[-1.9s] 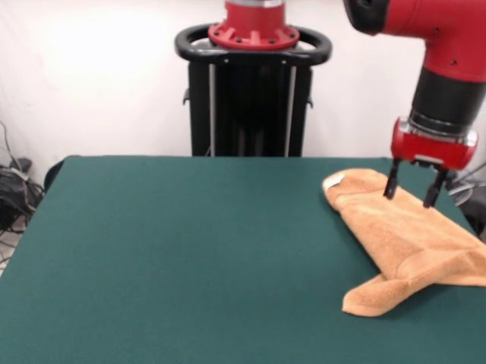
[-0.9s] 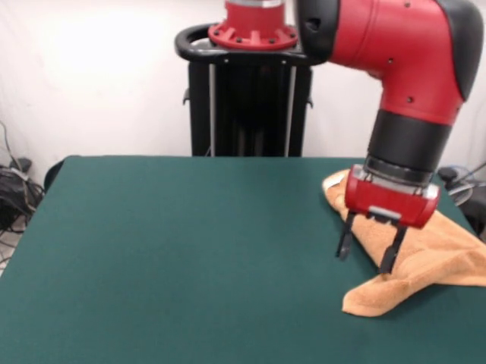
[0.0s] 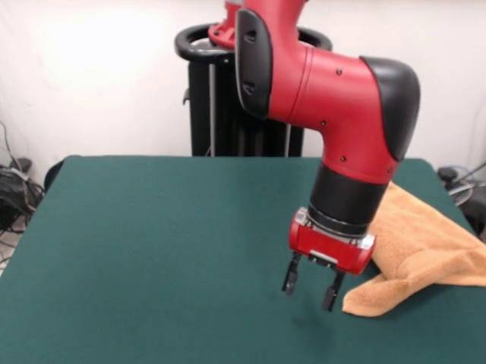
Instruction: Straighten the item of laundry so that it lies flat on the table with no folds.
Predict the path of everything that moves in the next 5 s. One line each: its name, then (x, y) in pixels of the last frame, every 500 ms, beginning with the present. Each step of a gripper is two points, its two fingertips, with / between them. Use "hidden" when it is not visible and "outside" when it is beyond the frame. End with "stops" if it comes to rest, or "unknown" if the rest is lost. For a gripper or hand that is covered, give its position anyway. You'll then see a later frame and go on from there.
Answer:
orange towel: (404, 241) (404, 241) (406, 238) (406, 232) (407, 237) (393, 251) (378, 260) (372, 263) stops
gripper: (319, 306)/(292, 295) (360, 308)/(332, 296) (388, 288)/(361, 278) (383, 271)/(359, 260) (386, 299)/(366, 291) (366, 295)/(366, 295) (262, 263)/(262, 263) (140, 227)/(140, 227) (174, 240)/(174, 240) (256, 219)/(256, 219) (322, 205)/(296, 197)

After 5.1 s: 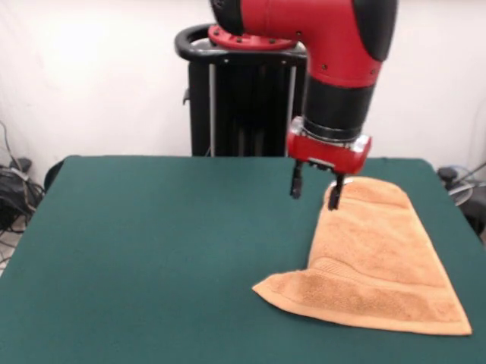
orange towel: (372, 263) (372, 263) (372, 263) (372, 263) (370, 264) (364, 266) (357, 270) (356, 259) (361, 234) (368, 224) (377, 219)
gripper: (328, 205)/(302, 197) (355, 199)/(330, 193) (381, 188)/(357, 182) (411, 194)/(388, 189) (384, 222)/(362, 215) (362, 220)/(362, 220) (350, 222)/(350, 222) (358, 208)/(358, 208) (370, 179)/(370, 179) (387, 179)/(387, 179) (409, 190)/(409, 190)

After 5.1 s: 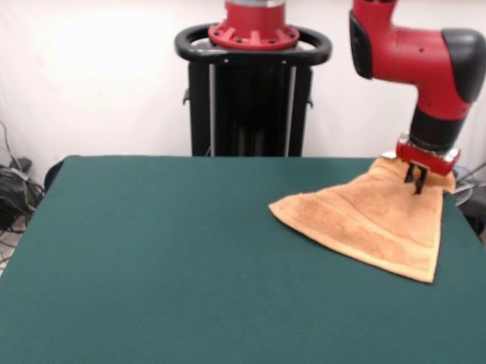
gripper: (413, 190)/(413, 190) (433, 196)/(413, 187) (434, 167)/(413, 157) (426, 218)/(402, 208) (379, 270)/(355, 258) (355, 246)/(334, 234) (373, 243)/(350, 231) (391, 255)/(368, 244) (391, 252)/(390, 252) (329, 249)/(329, 249) (207, 251)/(207, 251)

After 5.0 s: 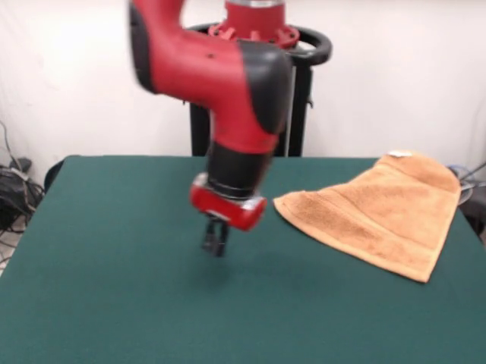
orange towel: (383, 215) (383, 215) (383, 215) (383, 215) (382, 216) (382, 214) (379, 217) (356, 228) (302, 237) (271, 241) (246, 247)
gripper: (223, 251)/(223, 251) (210, 241)/(190, 230) (299, 200)/(276, 190) (374, 201)/(349, 193) (388, 246)/(364, 239) (383, 245)/(381, 245) (378, 246)/(378, 246) (344, 258)/(344, 258) (261, 263)/(261, 263) (222, 264)/(222, 264) (197, 267)/(197, 267)

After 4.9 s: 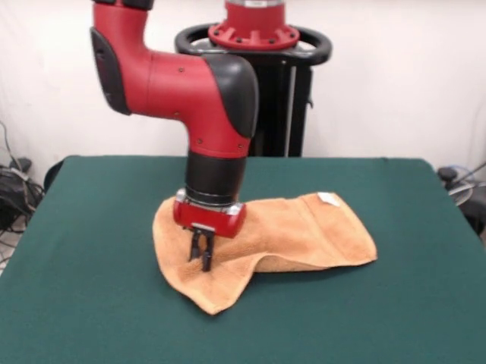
orange towel: (255, 245) (208, 257) (175, 274) (163, 282) (164, 283) (166, 281) (166, 281) (166, 281) (167, 282) (167, 282) (171, 284)
gripper: (208, 266)/(208, 266) (158, 272)/(158, 272) (125, 304)/(125, 304) (114, 323)/(109, 321) (119, 307)/(94, 296) (126, 258)/(102, 245) (174, 254)/(149, 244) (264, 260)/(238, 253) (308, 273)/(283, 268) (305, 275)/(281, 268) (292, 274)/(291, 274)

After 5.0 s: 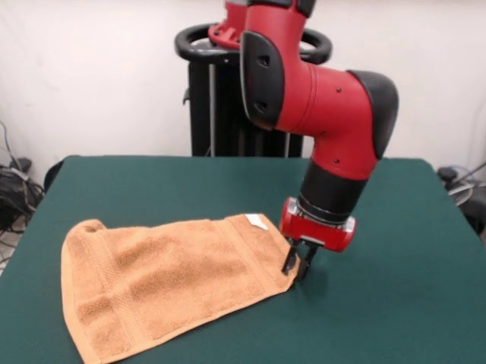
orange towel: (171, 284) (170, 283) (155, 281) (153, 269) (164, 262) (201, 247) (229, 211) (214, 153) (144, 130) (87, 132) (86, 136)
gripper: (292, 274)/(291, 274) (290, 273)/(290, 273) (241, 221)/(241, 221) (194, 177)/(194, 177) (258, 182)/(258, 182) (295, 156)/(295, 156) (302, 97)/(302, 97) (251, 33)/(251, 33) outside outside outside

